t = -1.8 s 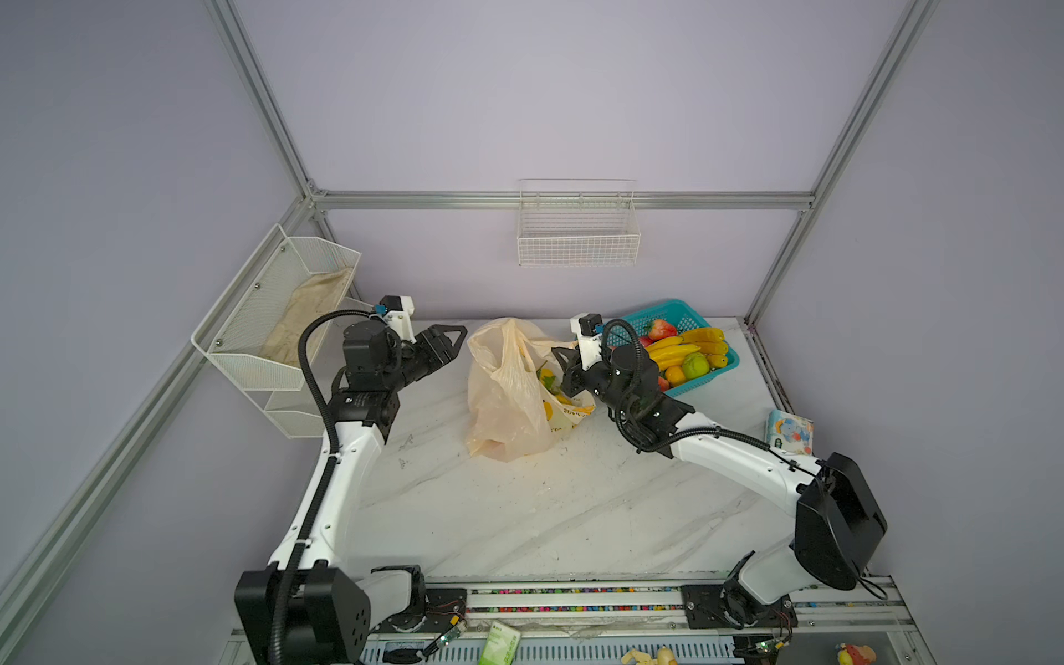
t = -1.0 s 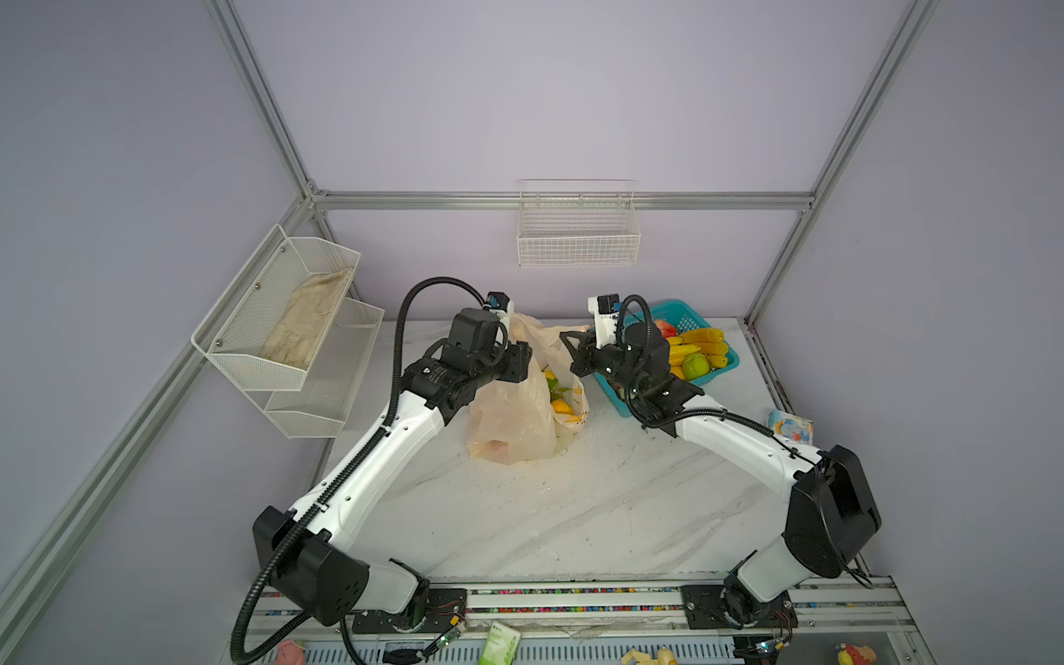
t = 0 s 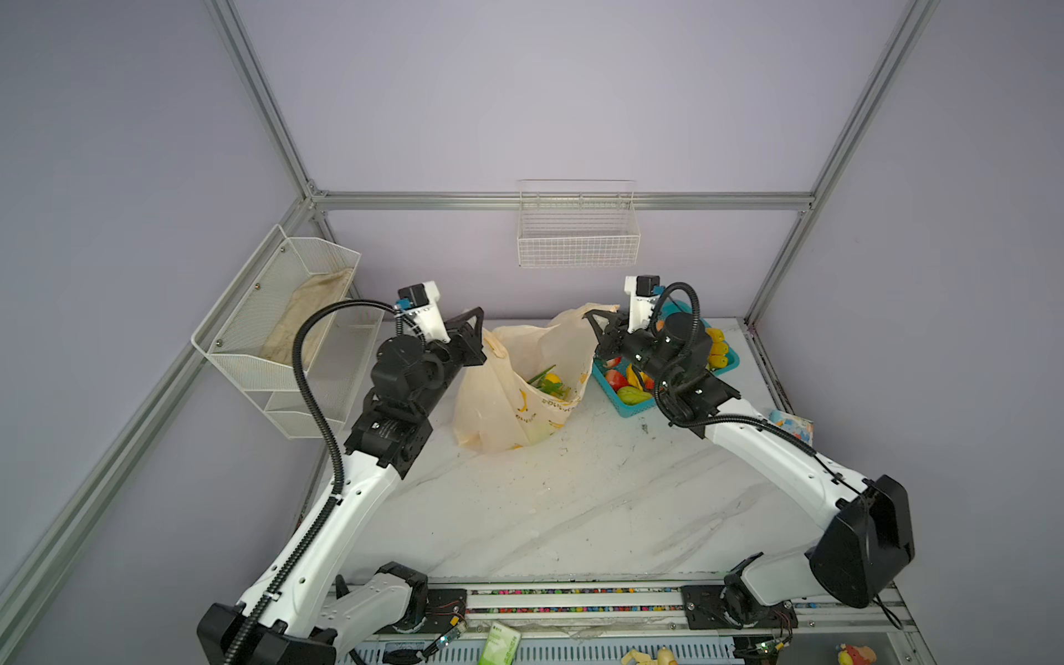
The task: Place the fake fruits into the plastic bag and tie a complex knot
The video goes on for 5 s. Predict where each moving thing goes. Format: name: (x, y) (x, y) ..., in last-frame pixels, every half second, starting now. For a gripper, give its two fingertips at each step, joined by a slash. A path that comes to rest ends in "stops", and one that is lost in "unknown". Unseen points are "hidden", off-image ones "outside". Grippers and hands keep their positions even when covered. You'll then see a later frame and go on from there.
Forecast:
cream banana-print plastic bag: (522, 384) (563, 396) (560, 394) (560, 395) (562, 399) (563, 399) (566, 399) (564, 394) (588, 392) (592, 397) (596, 401)
robot's left gripper: (483, 311)/(484, 311) (477, 287)/(478, 287) (495, 293)/(496, 293) (470, 306)/(495, 306) (528, 313)/(566, 331) (539, 299)/(566, 318) (550, 289)/(551, 290) (523, 297)/(524, 297) (525, 292)/(526, 292) (534, 297)/(534, 297) (537, 297)/(537, 297)
robot's right gripper: (586, 310)/(587, 310) (624, 304)/(625, 304) (632, 332)/(633, 332) (623, 337)/(624, 337) (621, 334)/(622, 334) (622, 333)/(623, 333) (629, 330)/(630, 330) (649, 322)/(651, 322) (664, 319)/(666, 319) (644, 317)/(654, 316) (625, 292)/(668, 283)

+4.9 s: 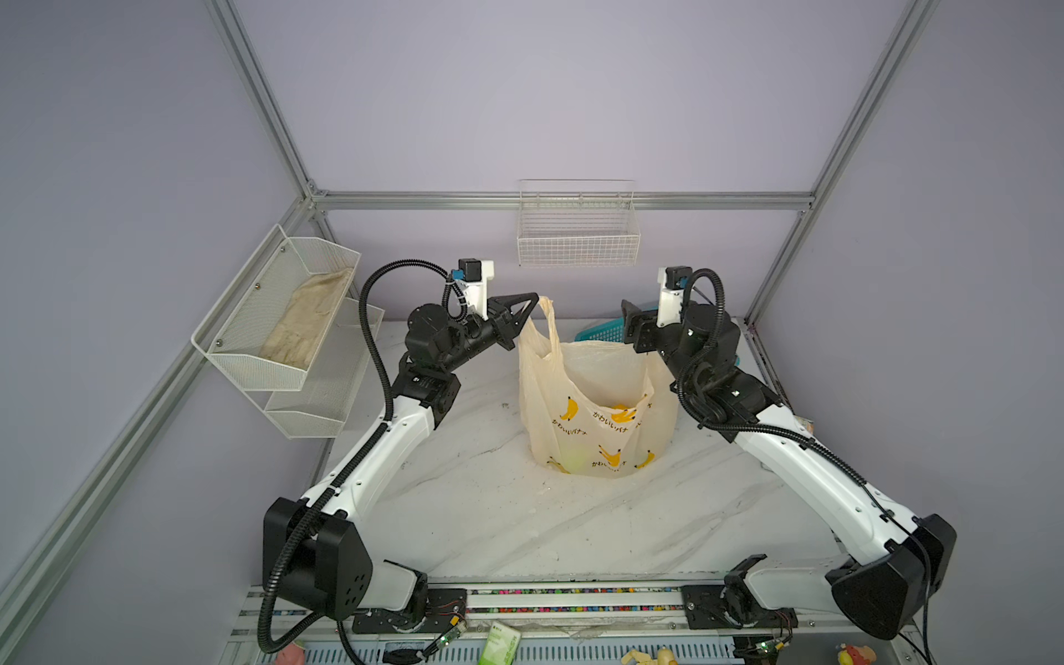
robot's left gripper: (536, 296)/(537, 296) (537, 297)/(538, 298) (538, 298)/(538, 299) (522, 303)/(537, 311) (534, 322)/(568, 356) (564, 334)/(585, 361) (585, 327)/(586, 328) (567, 326)/(568, 326) (566, 326)/(566, 327) (567, 329)/(567, 330) (565, 335)/(566, 335)
robot's right gripper: (623, 303)/(662, 297) (588, 283)/(618, 262) (542, 317)/(549, 310) (555, 314)/(556, 314) (567, 304)/(568, 303) (567, 304)/(568, 304) (566, 305)/(567, 304) (593, 340)/(615, 324) (548, 381)/(578, 346) (534, 381)/(563, 343) (538, 374)/(546, 364)

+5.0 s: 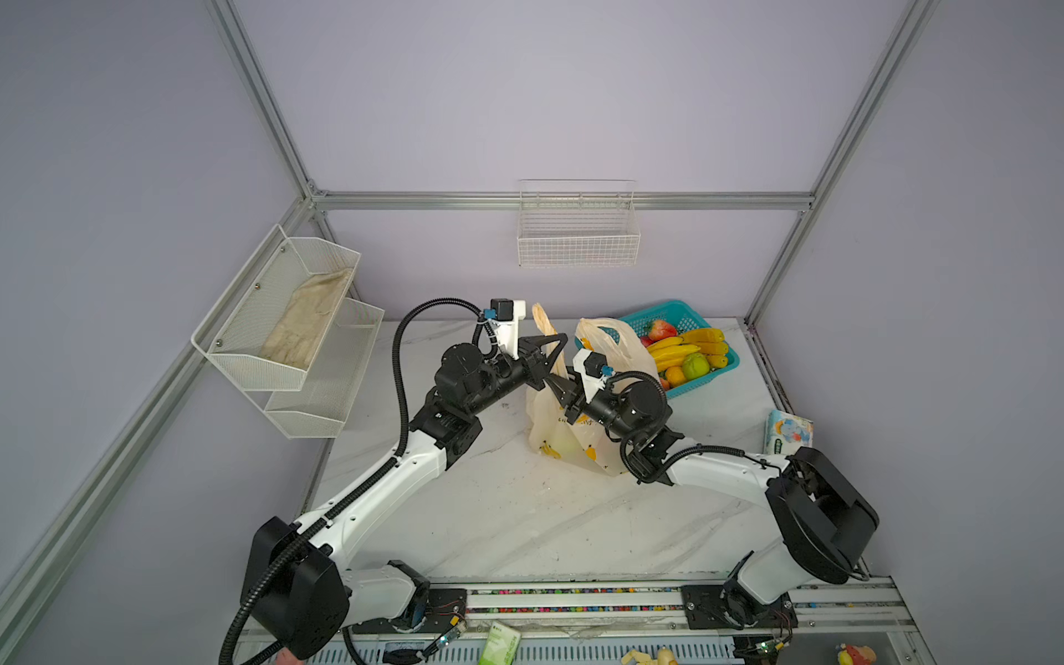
robot's left gripper: (565, 336)/(565, 336) (550, 330)/(560, 334) (557, 333)/(557, 333) (554, 329)/(555, 329) (548, 327)/(549, 327) (544, 326)/(544, 326) (537, 325)/(537, 325) (535, 325)/(536, 325) (520, 322)/(521, 322) (478, 346)/(503, 347) (487, 377)/(510, 387)
robot's right gripper: (540, 374)/(546, 367) (543, 395)/(543, 394) (543, 398)/(559, 379) (532, 383)/(564, 365) (532, 385)/(549, 381) (523, 389)/(563, 371) (569, 387)/(611, 358) (583, 377)/(610, 364) (618, 365)/(620, 364) (630, 364)/(631, 363) (631, 363)/(632, 363)

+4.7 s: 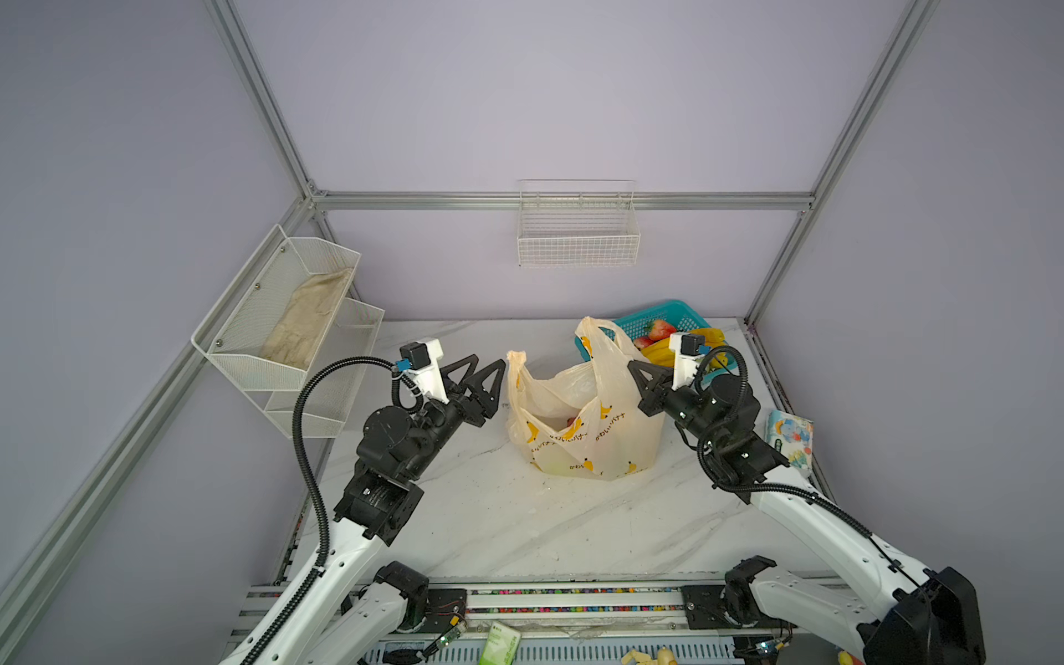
robot's left gripper: (478, 357)/(503, 362) (490, 392)/(509, 400) (541, 435)/(547, 439) (574, 395)/(582, 401) (576, 347)/(593, 357) (583, 332)/(590, 336) (588, 343)/(589, 343) (589, 347)/(589, 347) (581, 346)/(581, 346) (568, 333)/(583, 344) (576, 338)/(593, 362)
robot's right gripper: (630, 363)/(631, 363) (629, 361)/(630, 361) (628, 360)/(629, 360) (635, 361)/(636, 361) (629, 372)/(629, 372) (628, 373)/(629, 373) (611, 382)/(642, 361) (580, 385)/(621, 359) (589, 364)/(600, 353) (592, 374)/(593, 373) (597, 377)/(598, 376)

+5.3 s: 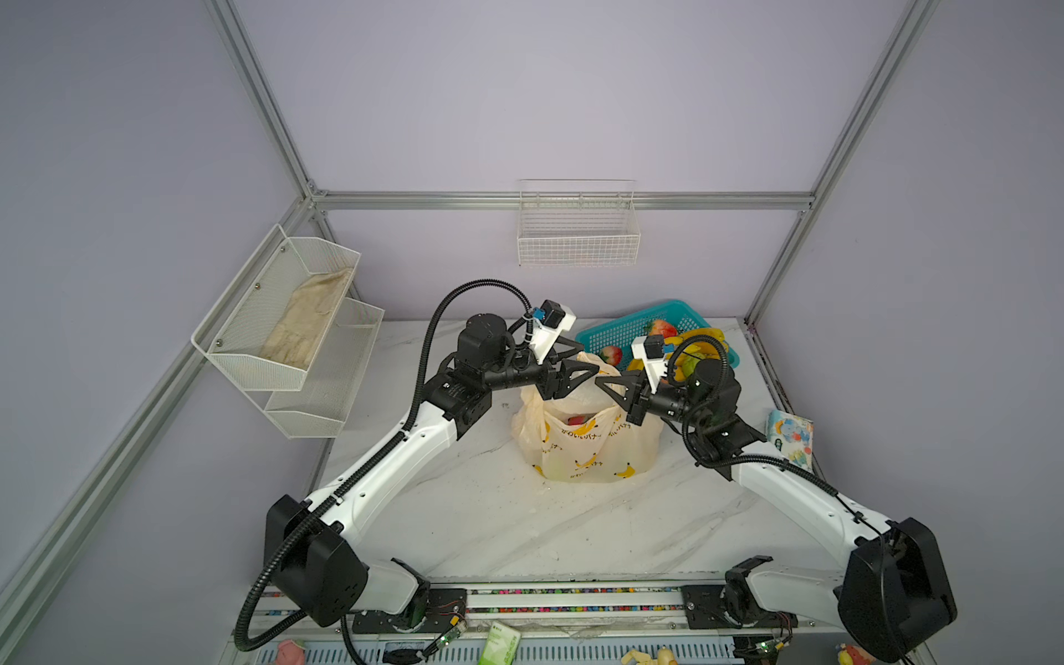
robot's left gripper: (585, 348)/(598, 368) (600, 361)/(601, 362) (608, 355)/(608, 355) (609, 358)/(609, 358) (581, 341)/(582, 341) (585, 348)/(586, 348) (592, 351)/(592, 351) (586, 357)/(587, 357) (584, 356)/(584, 356) (579, 348)/(579, 348) (571, 342)/(572, 342)
robot's right gripper: (597, 380)/(597, 379) (599, 380)/(602, 375) (598, 382)/(626, 360) (589, 364)/(616, 344) (586, 383)/(587, 379) (576, 381)/(597, 360) (584, 353)/(617, 345) (602, 356)/(619, 355) (592, 363)/(618, 358) (587, 369)/(612, 363) (569, 383)/(603, 362)

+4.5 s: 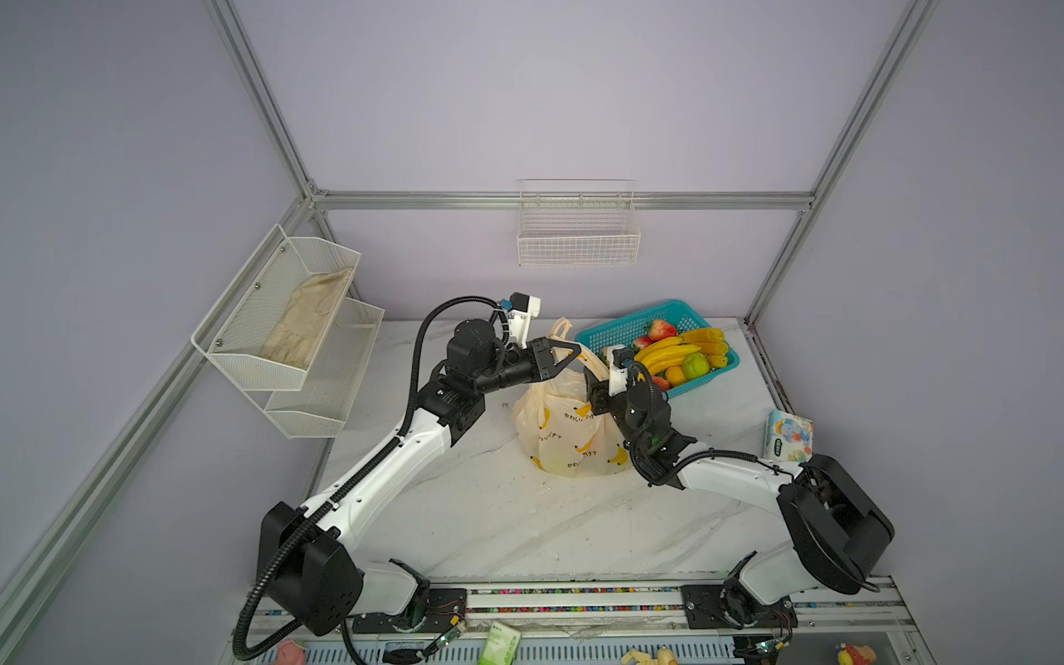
robot's left gripper: (579, 348)/(579, 348) (571, 342)/(572, 342) (567, 343)/(567, 343) (568, 346)/(569, 346) (568, 346)/(569, 346) (558, 340)/(569, 343) (518, 362)/(543, 383) (533, 361)/(553, 385) (547, 372)/(553, 380) (550, 373)/(550, 374) (570, 385)/(570, 386)
robot's right gripper: (587, 369)/(612, 363) (569, 383)/(603, 362) (567, 379)/(592, 346) (582, 375)/(593, 343) (578, 379)/(580, 361) (584, 371)/(584, 370) (589, 365)/(590, 364) (590, 363)/(590, 363) (590, 363)/(591, 363) (602, 356)/(602, 356) (595, 365)/(595, 364)

